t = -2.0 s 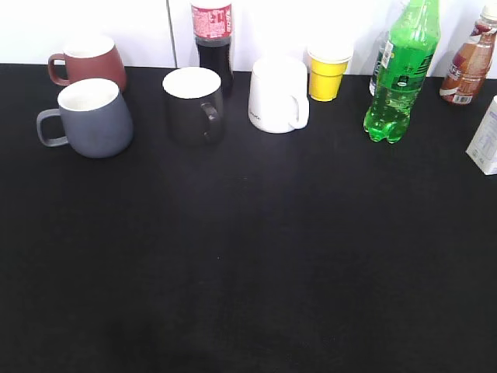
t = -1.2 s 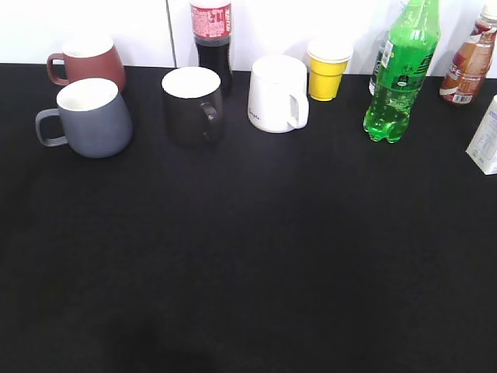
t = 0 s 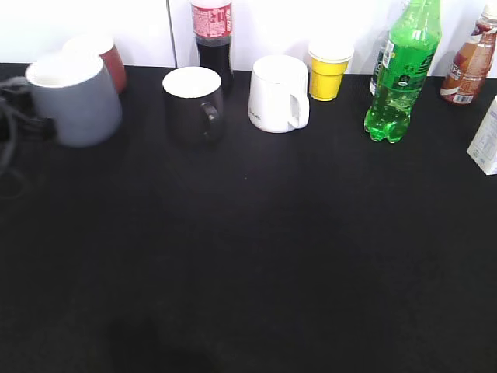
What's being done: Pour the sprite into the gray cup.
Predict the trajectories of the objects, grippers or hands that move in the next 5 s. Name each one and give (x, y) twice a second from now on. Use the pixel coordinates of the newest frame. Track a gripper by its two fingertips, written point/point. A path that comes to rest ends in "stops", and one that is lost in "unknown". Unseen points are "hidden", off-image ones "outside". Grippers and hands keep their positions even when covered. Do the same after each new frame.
gray mug: (71, 99) (121, 151) (136, 161) (136, 162) (136, 161) (138, 167) (144, 183) (146, 190) (147, 190) (146, 188) (137, 172)
green Sprite bottle: (402, 68) (402, 68) (402, 68) (402, 68) (393, 64) (339, 52) (261, 78) (256, 83) (258, 73) (258, 62) (285, 38)
robot's left gripper: (35, 88)/(40, 89) (109, 129)/(115, 132) (109, 129)/(114, 132) (109, 130)/(115, 132) (109, 128)/(114, 131) (109, 129)/(115, 131) (119, 146)/(124, 150) (124, 150)/(129, 154) (125, 145)/(129, 149) (123, 145)/(128, 148) (121, 142)/(125, 146)
robot's right gripper: outside outside (431, 77)/(480, 77) (373, 89)/(419, 93) (370, 89)/(402, 89) (298, 96)/(323, 78) (284, 102)/(293, 70) (286, 78)/(290, 45) (295, 56)/(298, 23) (295, 42)/(299, 9) (291, 43)/(302, 8)

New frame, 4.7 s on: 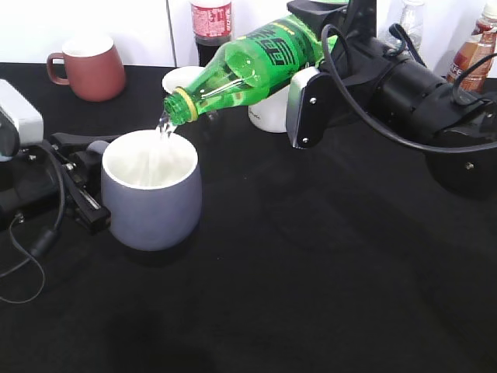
gray mug: (146, 189) (133, 163) (104, 119) (102, 106) (107, 107) stops
green Sprite bottle: (258, 60) (300, 25) (313, 17) (313, 17) (374, 27) (393, 45) (377, 62) stops
robot's left gripper: (123, 145)/(128, 149) (114, 137)/(119, 140) (35, 93)/(41, 93) (71, 98)/(82, 99) (41, 106)/(66, 111) (45, 103)/(70, 109) (44, 108)/(69, 114) outside outside stops
robot's right gripper: (295, 41)/(299, 7) (287, 44)/(307, 12) (283, 36)/(311, 24) (284, 38)/(311, 27) (386, 9)/(415, 7) (357, 84)/(383, 83) (359, 109)/(404, 103) (483, 186)/outside outside stops

